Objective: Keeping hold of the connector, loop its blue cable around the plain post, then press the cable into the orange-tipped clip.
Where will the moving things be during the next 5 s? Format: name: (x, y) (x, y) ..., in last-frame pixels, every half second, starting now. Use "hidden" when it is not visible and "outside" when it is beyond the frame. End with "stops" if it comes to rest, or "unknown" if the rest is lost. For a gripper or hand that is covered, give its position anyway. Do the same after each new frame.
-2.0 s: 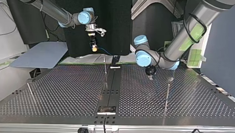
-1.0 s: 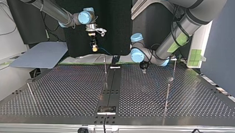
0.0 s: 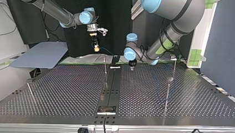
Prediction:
blue cable with connector: (151, 72) (151, 72) (151, 72) (151, 72) (151, 72) (151, 71) (151, 71) (150, 71) (149, 70) (148, 69) (147, 69)
robot's left gripper: (133, 68) (127, 63) (121, 59) (115, 58) (114, 60) (114, 59) (115, 56) (113, 58) (112, 58) (111, 55) (110, 57)
robot's right gripper: (97, 49) (97, 49) (97, 49) (97, 49) (97, 50) (97, 49) (97, 48) (96, 48) (94, 51) (92, 52) (90, 54)

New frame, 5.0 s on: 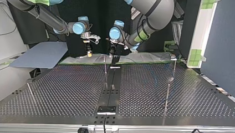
blue cable with connector: (147, 69) (146, 69) (144, 71) (141, 73) (139, 74) (138, 74) (137, 74) (138, 73) (140, 71) (143, 69) (145, 69)
robot's left gripper: (110, 57) (110, 60) (113, 64) (115, 68) (117, 69) (118, 70) (118, 70) (118, 66) (112, 60) (109, 59) (108, 58)
robot's right gripper: (90, 54) (89, 56) (86, 59) (82, 63) (79, 65) (79, 67) (78, 67) (78, 67) (79, 67) (81, 65) (86, 63)

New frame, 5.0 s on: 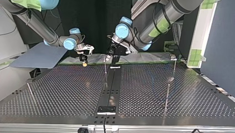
robot's left gripper: (108, 58) (116, 52) (126, 44) (129, 42) (121, 45) (121, 47) (122, 47) (124, 48) (121, 51) (115, 53) (113, 52)
robot's right gripper: (86, 63) (87, 61) (89, 59) (86, 53) (89, 54) (92, 54) stops

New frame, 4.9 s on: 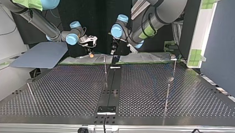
robot's left gripper: (113, 52) (115, 49) (118, 49) (115, 50) (111, 49) (110, 49) (111, 49) (113, 49) (114, 48) (115, 50) (119, 47)

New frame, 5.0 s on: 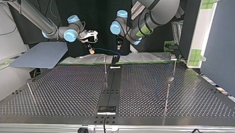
robot's left gripper: (119, 47) (118, 52) (121, 65) (125, 63) (121, 65) (123, 61) (123, 56) (122, 53) (119, 51) (120, 51) (119, 53)
robot's right gripper: (92, 51) (93, 51) (94, 51) (94, 51) (94, 51) (94, 51) (95, 52) (97, 51) stops

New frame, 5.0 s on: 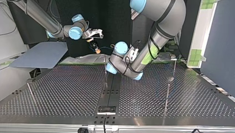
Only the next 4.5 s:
robot's left gripper: (119, 53) (118, 52) (118, 51) (120, 46) (121, 44) (121, 44) (119, 44) (122, 44) (121, 47) (120, 49)

